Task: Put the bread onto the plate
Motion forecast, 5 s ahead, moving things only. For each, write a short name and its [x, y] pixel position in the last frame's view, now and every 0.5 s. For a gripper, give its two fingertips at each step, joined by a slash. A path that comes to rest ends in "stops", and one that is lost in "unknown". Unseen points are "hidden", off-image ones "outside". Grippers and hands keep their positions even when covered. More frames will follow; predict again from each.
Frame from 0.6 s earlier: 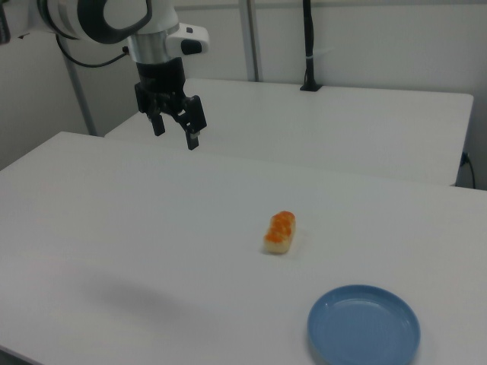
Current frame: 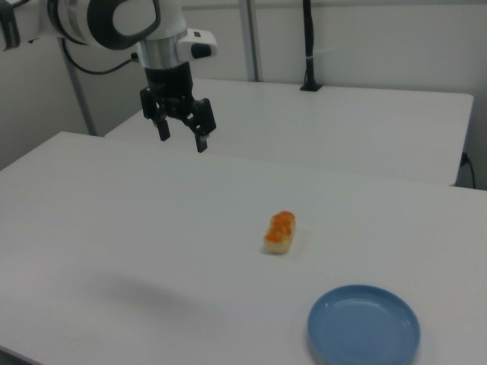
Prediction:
golden bread roll: [280, 232] [280, 232] [280, 232] [280, 232] [283, 232] [292, 232] [302, 232] [322, 255] [346, 291] [371, 328] [372, 333]
gripper: [201, 149]/[168, 139] [216, 149]/[182, 141] [266, 182]/[231, 175] [288, 212]/[255, 206] [297, 235]/[267, 228] [291, 236]/[280, 232] [301, 228]/[294, 226] [327, 267]/[321, 265] [380, 330]/[373, 328] [380, 340]/[373, 339] [401, 340]/[357, 330]

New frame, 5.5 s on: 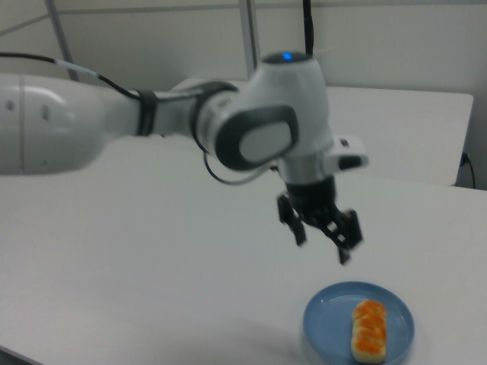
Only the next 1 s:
gripper: [348, 263]/[307, 247] [256, 181]/[230, 164] [203, 153]/[181, 138]

